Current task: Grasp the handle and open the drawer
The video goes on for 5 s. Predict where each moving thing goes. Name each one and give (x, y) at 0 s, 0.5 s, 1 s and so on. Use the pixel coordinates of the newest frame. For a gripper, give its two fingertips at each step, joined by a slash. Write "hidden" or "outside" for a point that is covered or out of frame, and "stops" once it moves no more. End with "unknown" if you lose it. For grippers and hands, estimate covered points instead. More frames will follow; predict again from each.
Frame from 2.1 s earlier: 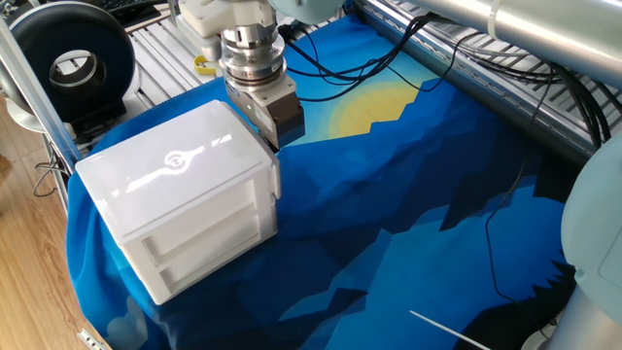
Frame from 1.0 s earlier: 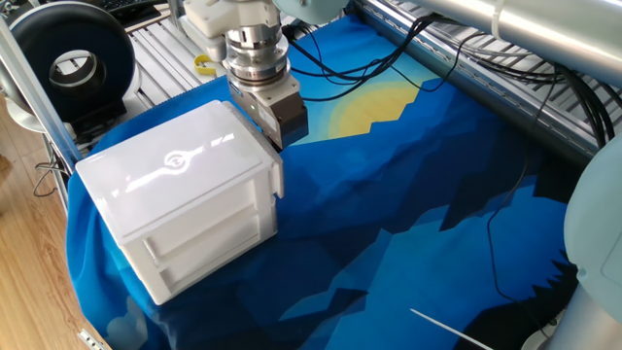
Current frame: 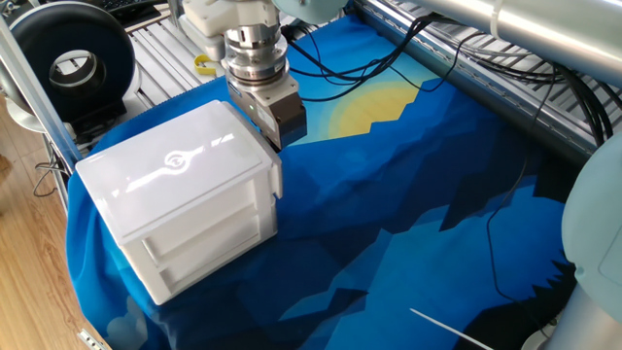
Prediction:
translucent white plastic drawer: (187, 180) (187, 179) (189, 179) (190, 178) (191, 178) (193, 175) (195, 173) (197, 171) (198, 169) (201, 167) (205, 165)
white plastic drawer cabinet: (180, 197) (180, 197) (180, 197) (181, 197) (181, 197) (181, 197) (183, 195) (185, 193) (187, 192) stops
robot gripper: (259, 148)/(265, 154) (259, 147)/(266, 153) (260, 147)/(267, 152) (261, 146)/(267, 151) (262, 144)/(268, 150) (263, 140)/(270, 146) (264, 138)/(271, 143) (266, 135)/(273, 141) (267, 133)/(274, 139) (269, 130)/(276, 136) (273, 129)/(280, 135)

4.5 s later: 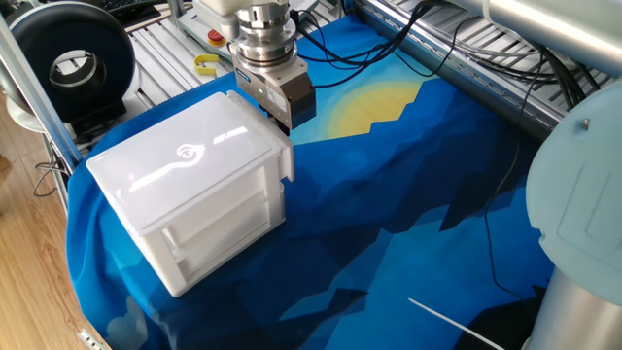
translucent white plastic drawer: (201, 167) (205, 165) (207, 163) (208, 163) (210, 162) (212, 160) (214, 159) (217, 158) (221, 156) (225, 153) (229, 151)
robot gripper: (269, 130)/(276, 136) (273, 129)/(280, 135) (275, 129)/(282, 134) (276, 127)/(283, 133) (278, 126)/(284, 132) (279, 124)/(286, 130) (280, 122)/(287, 128) (283, 120)/(290, 126) (286, 118)/(293, 124) (290, 116)/(297, 122) (293, 114)/(300, 119)

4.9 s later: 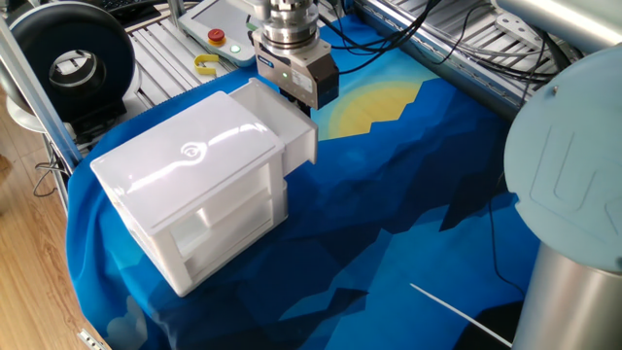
translucent white plastic drawer: (228, 152) (231, 150) (233, 149) (234, 148) (237, 146) (240, 143) (244, 141) (247, 139) (251, 137) (255, 134) (259, 132)
robot gripper: (293, 114)/(299, 120) (296, 113)/(302, 119) (297, 113)/(304, 119) (298, 112)/(305, 118) (301, 108)/(307, 114) (303, 105)/(310, 111) (306, 104)/(314, 110) (309, 103)/(317, 108) (313, 101)/(320, 106) (316, 99)/(323, 104) (319, 97)/(327, 102)

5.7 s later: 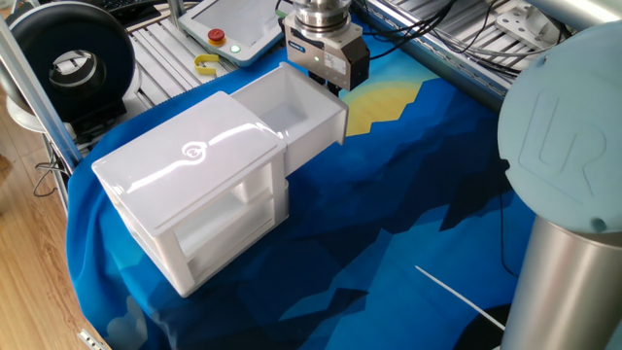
translucent white plastic drawer: (263, 129) (266, 128) (269, 126) (272, 125) (274, 123) stops
robot gripper: (323, 94)/(330, 99) (325, 93)/(333, 98) (328, 91)/(336, 96) (331, 89)/(339, 94) (333, 87)/(341, 91) (335, 84)/(342, 89) (335, 83)/(344, 89) (328, 81)/(346, 92) (318, 80)/(346, 95) (318, 77)/(346, 93) (320, 70)/(348, 86)

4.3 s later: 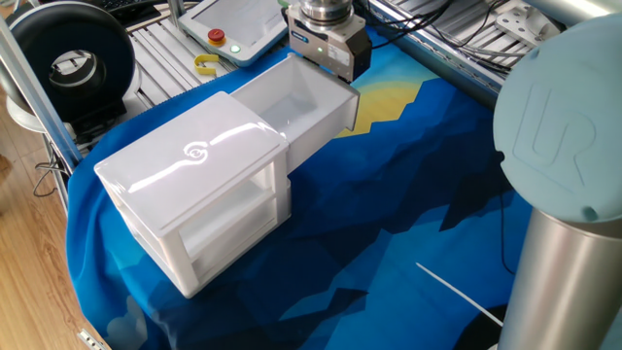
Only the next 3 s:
robot gripper: (317, 80)/(345, 95) (319, 72)/(347, 88) (322, 65)/(350, 82) (313, 57)/(340, 75) (309, 45)/(331, 68) (280, 57)/(275, 70) (259, 52)/(245, 65)

